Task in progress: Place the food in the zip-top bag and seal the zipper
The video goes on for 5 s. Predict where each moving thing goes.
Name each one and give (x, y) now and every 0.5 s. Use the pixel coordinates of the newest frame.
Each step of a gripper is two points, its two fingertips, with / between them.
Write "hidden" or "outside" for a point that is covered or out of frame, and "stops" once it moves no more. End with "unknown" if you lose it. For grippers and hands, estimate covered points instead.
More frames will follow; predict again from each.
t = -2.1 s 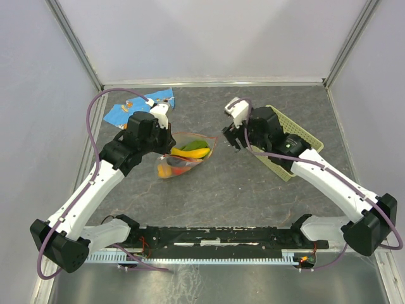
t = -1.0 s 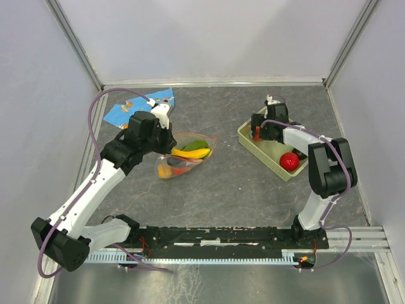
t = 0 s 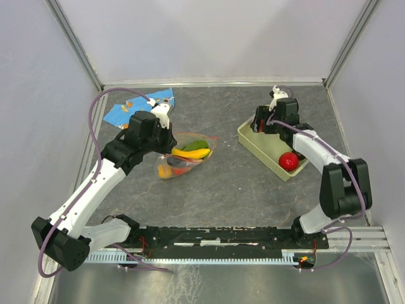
orange peach: (262, 125) (229, 129) (203, 135) (192, 142) (194, 145) (196, 147) (197, 150) stops
robot's right gripper: (252, 126)/(266, 126) (224, 133)/(238, 128) (198, 144)/(211, 133) (186, 154)/(197, 143) (184, 150)/(200, 139) (184, 146)/(201, 135) (211, 143)/(230, 132) (255, 150)/(277, 148) (274, 151)/(295, 156) (280, 157)/(299, 164) (277, 158)/(295, 165)

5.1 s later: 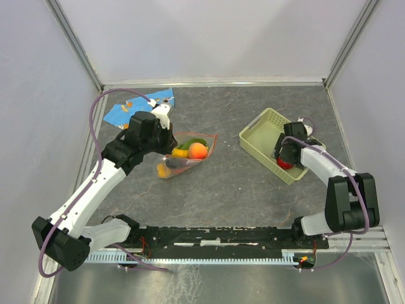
orange peach: (197, 151) (198, 151) (198, 151) (197, 151) (198, 151) (198, 151) (199, 151) (199, 150) (202, 147) (204, 144) (203, 150)
red apple: (285, 161) (271, 146) (248, 139) (203, 136) (191, 142) (187, 145) (184, 148) stops
yellow banana: (189, 153) (189, 153) (189, 153) (189, 153) (189, 153) hidden hidden hidden hidden (198, 148) hidden
robot's right gripper: (277, 158)/(295, 164) (266, 143)/(285, 147) (236, 135)/(255, 134) (194, 142)/(210, 133) (182, 148)/(197, 137) (178, 149)/(194, 137) (189, 142)/(208, 130) (207, 142)/(224, 138) (214, 139)/(214, 139) (223, 130)/(223, 130) (216, 135)/(224, 132)

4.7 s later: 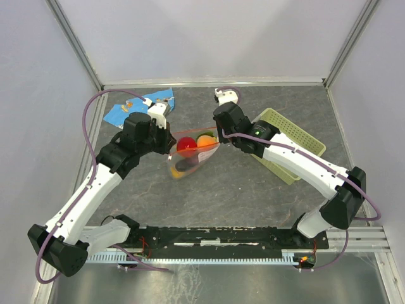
clear zip-top bag with orange zipper: (192, 150) (188, 155) stops
orange peach: (206, 143) (201, 155) (200, 158) stops
red apple: (187, 146) (182, 150) stops
dark round fruit: hidden hidden hidden hidden hidden (298, 156) (292, 156) (291, 152) (279, 144) (247, 141) (211, 143)
robot's right gripper: (223, 130)/(223, 130) (212, 138)/(227, 132) (241, 136)/(261, 130) (268, 139)/(290, 140) (287, 147)/(307, 153) (287, 152)/(306, 159) (283, 154)/(301, 161) (285, 156)/(298, 161) (278, 145)/(292, 150) (244, 139)/(258, 137) (203, 151)/(214, 142)

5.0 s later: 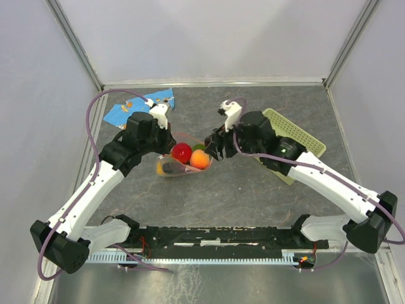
clear zip-top bag with orange zipper: (185, 156) (185, 156) (185, 156) (185, 156) (185, 156) (196, 157) (209, 156) (213, 154) (213, 154) (211, 156) (206, 160)
orange peach: (200, 159) (201, 159) (201, 158) (200, 157) (200, 157) (210, 158) (222, 158) (227, 158) (227, 159) (224, 160) (220, 162)
red apple: (182, 153) (181, 152) (181, 151) (181, 151) (181, 151) (192, 152) (204, 152) (209, 152) (209, 152) (207, 154) (203, 157)
dark round fruit: (212, 142) (196, 150) (190, 155) (189, 157) (189, 159) (197, 162) (207, 163) (211, 162) (211, 162) (209, 162) (205, 163)
yellow banana: hidden hidden hidden hidden (192, 154) (202, 155) (215, 155) (219, 154) (219, 155) (212, 159) (201, 165)
robot's left gripper: (176, 142)/(176, 142) (176, 142)/(176, 142) (176, 142)/(176, 142) (176, 142)/(176, 142) (177, 143)/(177, 143) (175, 141)/(177, 142) (160, 149)/(174, 149) (175, 163)/(185, 166) (184, 156)/(191, 163) (189, 155)/(189, 155) (182, 152)/(182, 152)
robot's right gripper: (206, 149)/(217, 141) (186, 158)/(197, 147) (187, 154)/(201, 141) (200, 145)/(213, 131) (202, 146)/(207, 140) (216, 140)/(216, 140) (233, 140)/(233, 140) (234, 141)/(234, 141) (233, 142)/(233, 142) (236, 141)/(236, 141) (232, 143)/(241, 135)

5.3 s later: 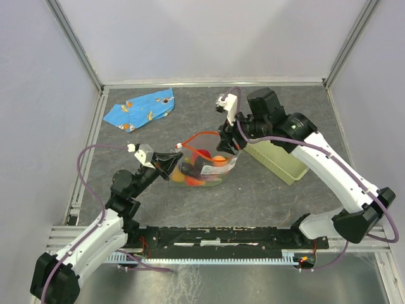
dark round fruit: (203, 164) (203, 165) (203, 165) (202, 166) (200, 169) (199, 169) (200, 170) (202, 169) (204, 167) (208, 159) (205, 153)
robot's left gripper: (182, 152)/(182, 152) (182, 153)/(182, 153) (182, 153)/(182, 153) (181, 153)/(181, 153) (178, 151)/(178, 151) (177, 147)/(184, 153) (185, 147)/(188, 152) (191, 153)/(191, 153) (187, 152)/(187, 152) (181, 144)/(181, 144) (173, 139)/(173, 139)
robot's right gripper: (216, 148)/(222, 136) (188, 149)/(186, 139) (177, 149)/(175, 140) (179, 149)/(179, 147) (181, 149)/(181, 148) (182, 146)/(182, 145) (184, 148)/(183, 147) (187, 150)/(187, 149) (196, 152)/(196, 151) (211, 148)/(211, 147) (223, 149)/(223, 148)

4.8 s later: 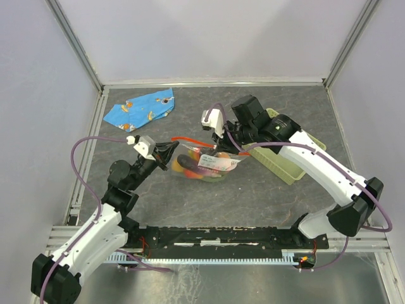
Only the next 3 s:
clear zip-top bag with orange zipper: (206, 159) (199, 155) (198, 145) (198, 138) (192, 154) (189, 171) (189, 176)
orange peach: (222, 160) (216, 158) (216, 148) (216, 141) (207, 160) (204, 182) (204, 188)
red apple: (201, 155) (199, 154) (200, 145) (201, 135) (194, 147) (190, 168) (189, 174)
dark round fruit: (208, 156) (202, 150) (202, 139) (201, 134) (191, 156) (187, 183) (186, 191)
yellow banana: (201, 160) (198, 157) (198, 148) (198, 138) (197, 145) (196, 161) (196, 166)
robot's left gripper: (177, 140)/(177, 140) (169, 137)/(169, 137) (170, 128)/(170, 128) (173, 120)/(173, 120) (150, 136)/(158, 135) (119, 145)/(133, 139) (114, 153)/(134, 148)
robot's right gripper: (217, 148)/(218, 147) (229, 148)/(229, 147) (237, 136)/(238, 135) (230, 139)/(230, 138) (214, 172)/(214, 171) (214, 182)/(219, 170) (261, 151)/(282, 147)

